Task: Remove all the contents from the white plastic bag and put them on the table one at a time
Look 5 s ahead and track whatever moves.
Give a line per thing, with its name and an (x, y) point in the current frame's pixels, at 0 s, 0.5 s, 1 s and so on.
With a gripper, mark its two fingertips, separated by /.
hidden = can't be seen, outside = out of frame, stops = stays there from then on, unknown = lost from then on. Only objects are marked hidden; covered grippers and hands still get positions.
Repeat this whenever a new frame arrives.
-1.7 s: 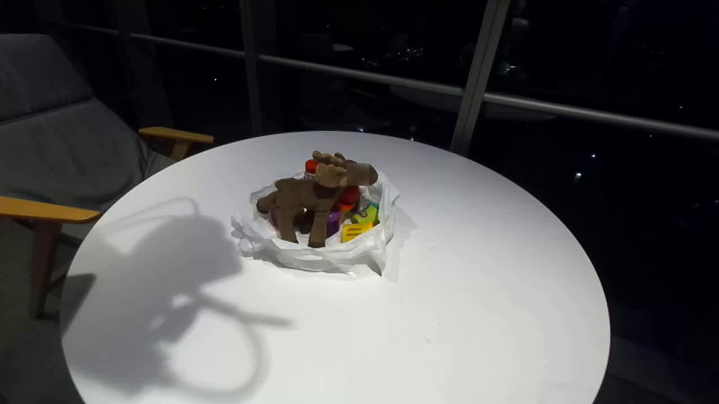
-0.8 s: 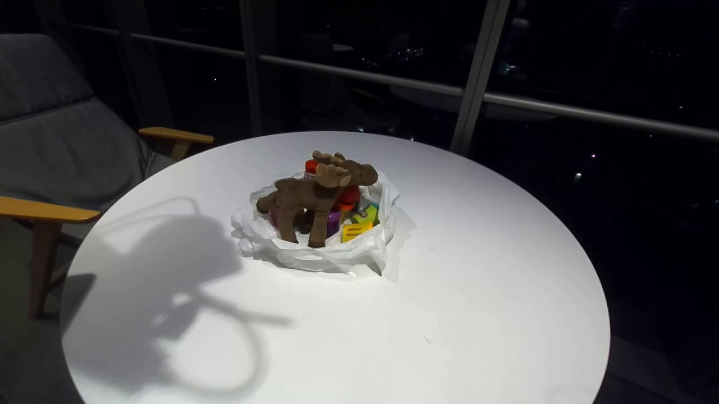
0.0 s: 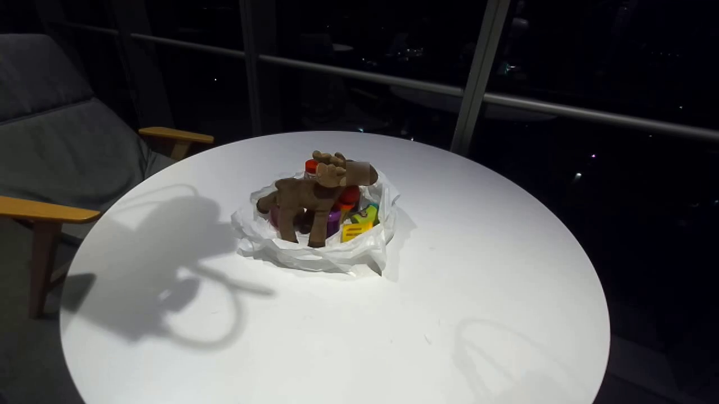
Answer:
brown plush moose: (316, 198) (316, 198) (316, 198) (316, 198) (316, 198) (323, 175) (331, 148) (344, 130) (380, 185) (431, 260) (457, 281)
gripper: outside (213, 110)/(174, 93) (263, 168)/(239, 150) (290, 188)/(270, 168) (307, 194)/(289, 176) (309, 197)/(302, 190) (304, 169)/(302, 167) (336, 111)/(333, 110) (355, 179)/(351, 177) (413, 280)/(410, 277) (441, 281)/(438, 277)

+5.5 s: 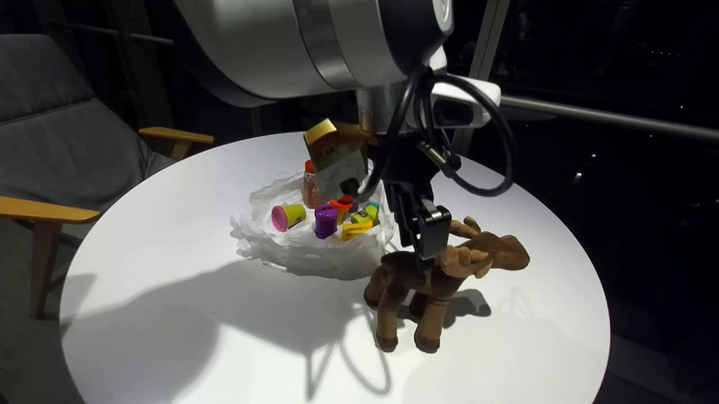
spice jar with red lid: (316, 184) (316, 184) (316, 184) (316, 184) (316, 184) (316, 184) (316, 184) (316, 171) (275, 129) (210, 128) (184, 169)
gripper: (426, 269)/(410, 248) (364, 171)/(332, 152) (275, 138)/(246, 116) (282, 167)/(252, 146) (312, 175)/(281, 160) (326, 173)/(297, 160) (330, 185)/(314, 178) (332, 175)/(319, 170) (305, 114)/(290, 110) (214, 119)/(197, 115) (198, 174)/(180, 170)

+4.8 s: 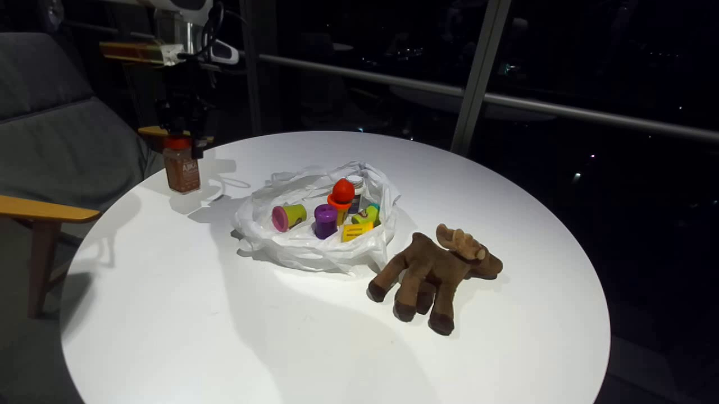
spice jar with red lid: (181, 165) (188, 176) (194, 185) stops
red toy strawberry: (343, 190) (342, 190) (342, 190) (342, 190) (342, 190) (342, 191) (342, 182) (336, 162) (316, 196) (290, 293) (292, 329)
gripper: (198, 158)/(180, 154) (206, 179)/(188, 175) (231, 165)/(199, 160) (296, 160)/(266, 154) (339, 192)/(314, 179) (342, 200)/(328, 190) (344, 194)/(335, 187) (338, 157)/(328, 151) (318, 202)/(307, 192) (280, 319)/(269, 299) (296, 345)/(283, 319)

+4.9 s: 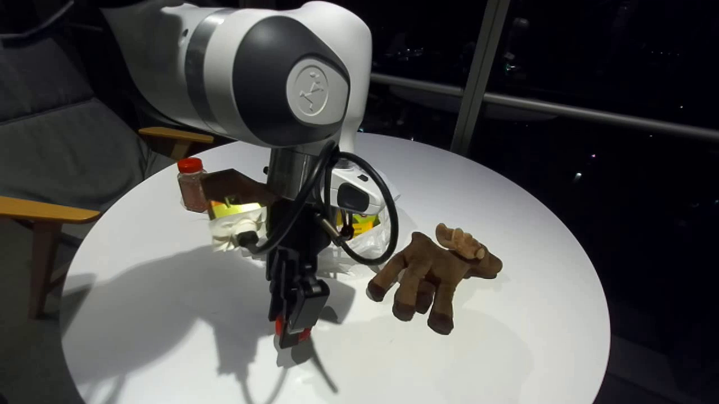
red toy strawberry: (292, 328) (292, 333) (295, 339) (305, 328) (295, 339) (295, 342) (299, 338) (295, 337) stops
gripper: (288, 344)/(277, 321) (323, 317)/(300, 276) (312, 193)/(287, 163) (315, 204)/(282, 188) (337, 214)/(305, 202) (350, 224)/(319, 212) (341, 222)/(327, 215) (328, 216)/(328, 216) (340, 214)/(327, 207) (348, 213)/(322, 197) (337, 219)/(312, 203)

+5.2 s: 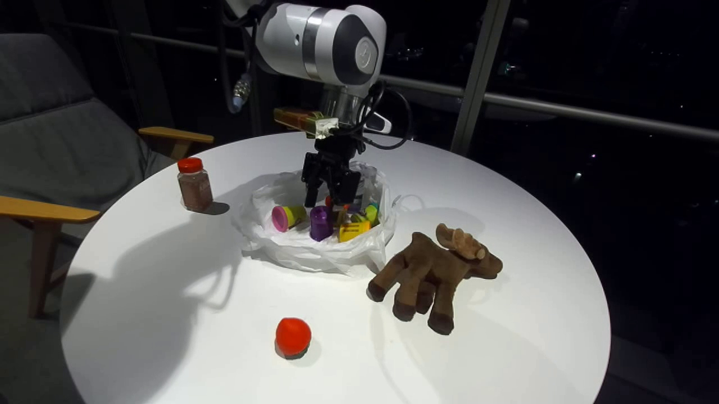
purple plastic container: (321, 223) (323, 209) (314, 192) (238, 162) (169, 174) (135, 217) (134, 240) stops
gripper: (332, 222)/(311, 208) (324, 229)/(311, 220) (328, 191)/(314, 183) (270, 139)/(253, 132) (157, 169)/(135, 164) (139, 225)/(114, 224) (154, 224)/(112, 227) (196, 167)/(150, 165) (269, 170)/(231, 159) (290, 200)/(254, 187) (293, 202)/(257, 189)

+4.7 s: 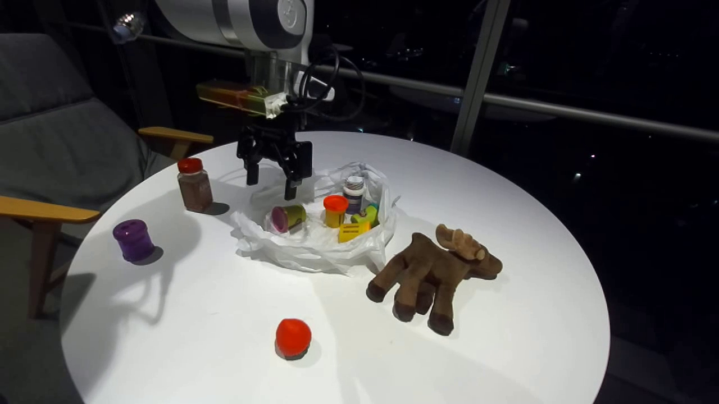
yellow tub with orange lid: (336, 211) (336, 211) (336, 211) (337, 211) (336, 211) (316, 200) (297, 189) (240, 214) (197, 264) (187, 281) (189, 277)
gripper: (290, 198)/(254, 185) (297, 207)/(262, 194) (325, 214)/(295, 202) (356, 216)/(327, 203) (347, 220)/(327, 209) (325, 208)/(310, 201) (316, 191)/(300, 185) (254, 216)/(234, 209) (200, 279)/(179, 269) (199, 290)/(179, 280) (232, 252)/(195, 235)

